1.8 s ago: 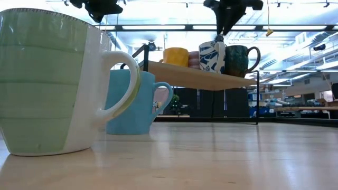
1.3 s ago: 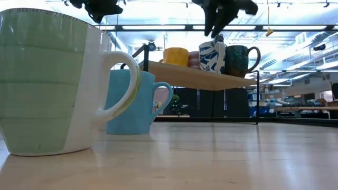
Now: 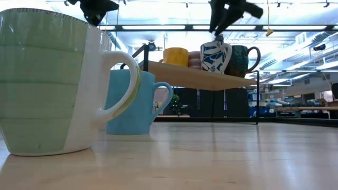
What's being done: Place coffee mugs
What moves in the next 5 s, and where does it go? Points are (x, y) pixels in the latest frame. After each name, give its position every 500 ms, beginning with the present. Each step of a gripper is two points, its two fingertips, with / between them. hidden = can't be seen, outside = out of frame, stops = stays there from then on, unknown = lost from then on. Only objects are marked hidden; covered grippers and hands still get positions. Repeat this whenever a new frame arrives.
light blue mug: (134, 102) (134, 102) (134, 102) (134, 102) (134, 102) (134, 102) (134, 102) (134, 102) (133, 101) (132, 100) (152, 76)
robot's left gripper: (120, 8)/outside (116, 27)/(110, 13) (103, 38)/(91, 26) (108, 60)/(90, 60) (113, 66)/(95, 75) (119, 67)/(102, 77) (120, 65)/(103, 74) (117, 63)/(99, 73) (119, 63)/(103, 71) (114, 54)/(98, 59) (112, 33)/(101, 30)
robot's right gripper: (216, 35)/(210, 32) (209, 33)/(206, 35) (203, 38)/(200, 41) (217, 30)/(213, 35) (221, 21)/(218, 28) (199, 36)/(199, 43) (174, 56)/(177, 61) (158, 80)/(163, 83) (153, 88)/(157, 90) (155, 85)/(157, 86) (168, 64)/(170, 66)

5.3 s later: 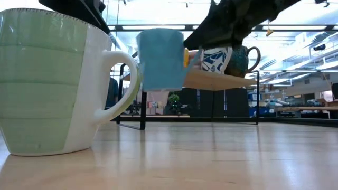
light blue mug: (165, 60) (187, 46) (194, 37) (199, 43) (200, 52) (197, 54) (197, 54) (196, 53) stops
robot's left gripper: (110, 34)/(101, 28) (110, 34)/(102, 28) (110, 34)/(102, 27) (114, 30)/(107, 22) stops
robot's right gripper: (185, 44)/(186, 47) (203, 31)/(206, 33) (210, 15)/(213, 17) (212, 35)/(215, 36) (209, 43)/(212, 44) (206, 44)/(209, 45) (203, 40)/(208, 43) (204, 38)/(209, 41) (199, 48)/(206, 49) (199, 49)/(206, 51) (201, 38)/(208, 39)

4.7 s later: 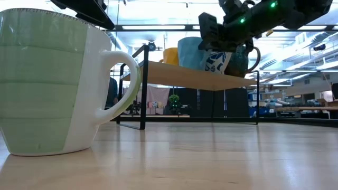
green and white mug: (58, 82) (58, 82) (58, 82) (58, 82) (58, 82) (58, 82) (63, 82) (95, 62) (140, 28) (162, 17) (154, 36)
robot's left gripper: (115, 29)/(108, 20) (115, 29)/(107, 19) (93, 10)/outside outside (37, 10)/outside (29, 34)/outside (38, 70)/(7, 76) (21, 75)/(15, 75) outside outside (161, 27)/(161, 25)
robot's right gripper: (199, 48)/(206, 49) (202, 34)/(211, 36) (208, 7)/(215, 13) (211, 4)/(217, 9) (209, 11)/(215, 15) (209, 15)/(215, 19) (209, 18)/(215, 23) (208, 17)/(214, 23) (218, 21)/(225, 25) (223, 18)/(231, 22) (222, 20)/(229, 24)

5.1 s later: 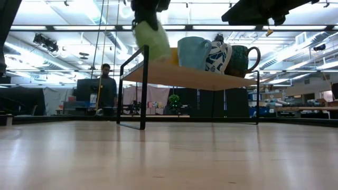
green and white mug: (152, 41) (147, 45) (142, 48) (137, 52) (138, 52) (140, 52) (144, 52) stops
robot's left gripper: (157, 32)/(158, 31) (147, 49)/(148, 48) (145, 49)/(145, 48) (141, 49)/(142, 48) (141, 48)/(141, 47) (143, 49)/(144, 48) (147, 49)/(149, 46) (154, 47)/(157, 42) (158, 41)/(161, 36) (160, 14)/(159, 8) outside
robot's right gripper: (222, 19)/(229, 23) (218, 22)/(224, 27) (217, 23)/(223, 28) (217, 23)/(223, 28) (214, 24)/(220, 30) (214, 23)/(220, 29) stops

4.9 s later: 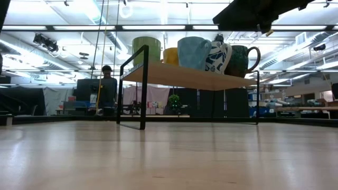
purple and white mug: hidden hidden hidden hidden hidden hidden hidden hidden (12, 80) (78, 86) (124, 88)
robot's left gripper: outside outside outside outside outside outside outside outside outside (86, 66)/(85, 64) (125, 69)/(126, 67)
robot's right gripper: (213, 22)/(218, 28) (211, 19)/(213, 27) (191, 11)/(194, 18) (185, 14)/(187, 21) (183, 9)/(183, 17) outside/(183, 1) outside/(183, 2) outside/(183, 2) (188, 6)/(186, 14) (202, 19)/(203, 24) outside/(216, 9)

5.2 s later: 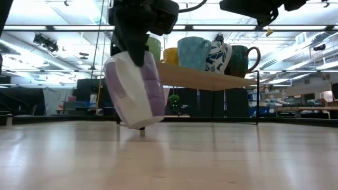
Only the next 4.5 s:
purple and white mug: (135, 89) (135, 92) (135, 95) (135, 97) (135, 97) (135, 97) (144, 97) (160, 98) stops
robot's left gripper: (139, 68)/(140, 66) (137, 70)/(138, 68) (138, 73)/(140, 68) (150, 70)/(154, 56) (115, 41)/(103, 28) (79, 81)/(59, 78) (121, 82)/(109, 76) (170, 74)/(167, 65) (152, 54)/(141, 36) (126, 62)/(116, 54)
robot's right gripper: outside/(220, 6) outside/(220, 2) outside/(221, 1) outside/(223, 11) outside/(221, 12) outside/(219, 12) (226, 25)/(215, 42) (208, 45)/(200, 62) (201, 55)/(198, 66) (201, 65)/(198, 75)

